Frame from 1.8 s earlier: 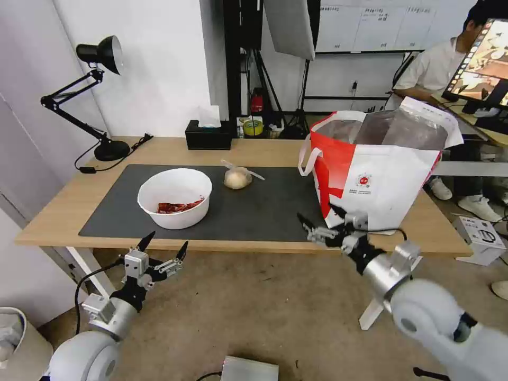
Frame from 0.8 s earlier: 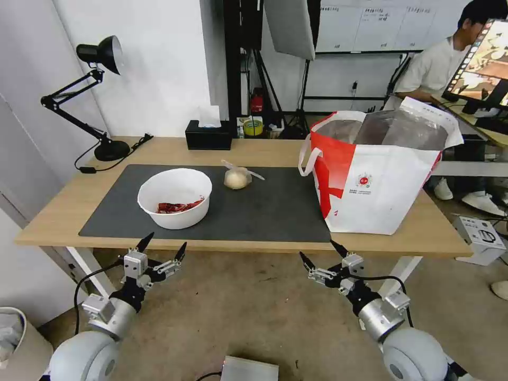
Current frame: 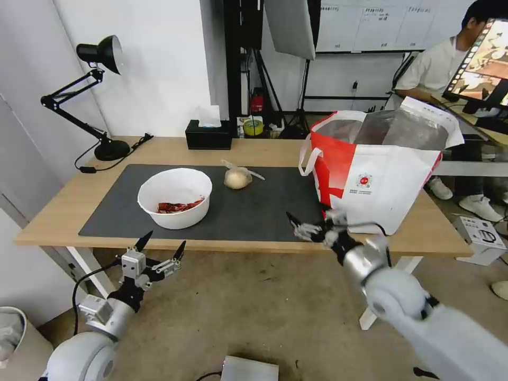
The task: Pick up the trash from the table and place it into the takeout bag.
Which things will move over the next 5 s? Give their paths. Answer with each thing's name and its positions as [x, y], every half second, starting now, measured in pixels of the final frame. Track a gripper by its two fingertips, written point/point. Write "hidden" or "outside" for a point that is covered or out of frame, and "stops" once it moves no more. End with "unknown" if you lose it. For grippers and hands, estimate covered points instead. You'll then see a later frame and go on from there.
bun in plastic wrap: [237, 178] [237, 178] [237, 178] [237, 178] [236, 177] [236, 177] [240, 175] [247, 169] [251, 162] [278, 147] [331, 118]
robot's left gripper: [151, 234]/[185, 243] [145, 237]/[180, 245] [139, 239]/[175, 247] [134, 242]/[170, 249] [134, 245]/[170, 252] [135, 247]/[171, 253] [137, 247]/[173, 254] [140, 247]/[176, 255] [141, 246]/[177, 254] [144, 247]/[180, 255] [147, 249]/[184, 258]
robot's right gripper: [316, 202]/[287, 213] [283, 172]/[256, 179] [260, 161]/[235, 166] [251, 161]/[226, 166] [248, 173]/[224, 179] [247, 175]/[223, 183] [248, 178]/[232, 183] [248, 178]/[245, 179] [249, 169]/[247, 169] [270, 157]/[269, 157] [323, 124]/[321, 125]

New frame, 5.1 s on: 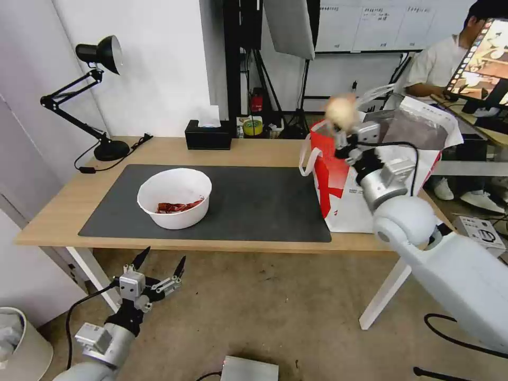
bun in plastic wrap: [342, 112] [383, 103] [387, 113] hidden hidden hidden hidden hidden hidden hidden hidden
robot's left gripper: [148, 249]/[185, 258] [151, 250]/[188, 259] [154, 250]/[190, 259] [155, 248]/[191, 258] [154, 247]/[191, 257] [152, 246]/[189, 255] [146, 244]/[183, 253] [142, 246]/[179, 254] [141, 246]/[179, 254] [140, 248]/[178, 256] [122, 207]/[160, 212]
robot's right gripper: [336, 117]/[334, 117] [379, 109]/[376, 110] [391, 119]/[373, 121] [402, 123]/[363, 126] [398, 118]/[358, 123] [351, 112]/[316, 120] [312, 175]/[282, 189] [310, 220]/[280, 235] [321, 237]/[290, 250] stops

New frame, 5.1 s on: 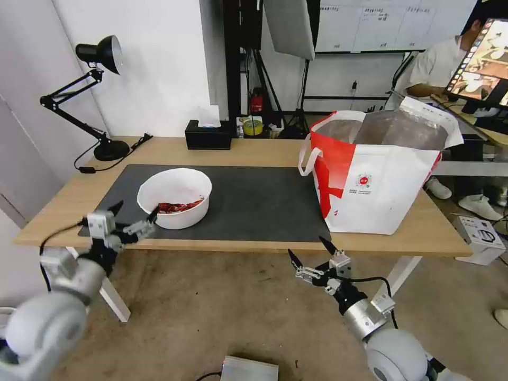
white bowl with red scraps: [175, 198] [175, 198] [175, 198] [175, 198] [175, 198] [175, 198] [175, 198] [176, 203] [187, 197] [211, 171] [236, 154]
robot's left gripper: [119, 199]/[156, 203] [121, 192]/[154, 189] [122, 200]/[153, 195] [118, 204]/[149, 198] [126, 203]/[155, 195] [129, 205]/[157, 198] [138, 206]/[157, 201] [149, 203]/[152, 202] [157, 197]/[157, 197] [183, 158]/[183, 158] [205, 146]/[205, 146]

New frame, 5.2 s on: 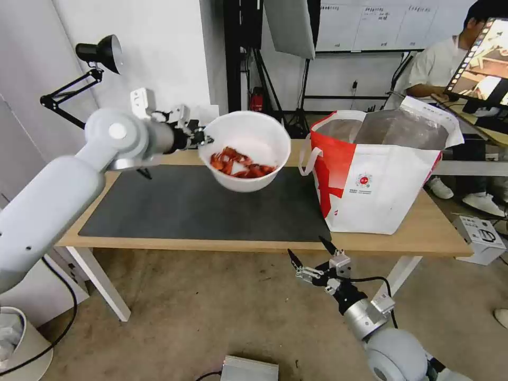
white bowl with red scraps: [245, 151] [273, 131] [302, 111] [326, 103] [347, 102] [364, 104] [361, 115] [366, 136] hidden hidden hidden
robot's left gripper: [215, 137]/[215, 137] [249, 107]/[249, 107] [269, 96]/[269, 96] [291, 84]/[291, 84] [319, 88]/[319, 88] [322, 95]/[323, 95] [326, 101]/[326, 101] [332, 124]/[334, 124] [318, 114]/[340, 114] [248, 95]/[283, 103] [174, 136]/[206, 143]

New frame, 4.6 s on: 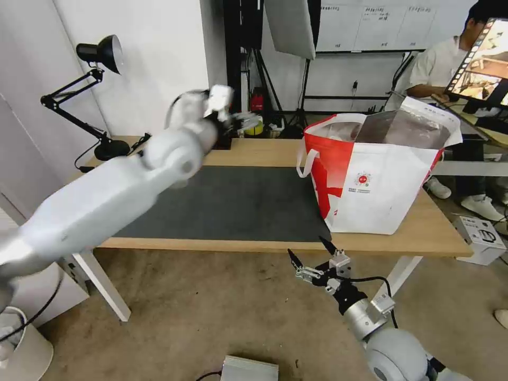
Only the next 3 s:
robot's left gripper: [227, 103]/[261, 111] [160, 146]/[193, 154] [147, 182]/[180, 186] [132, 209]/[165, 210] [129, 231]/[163, 231] stops

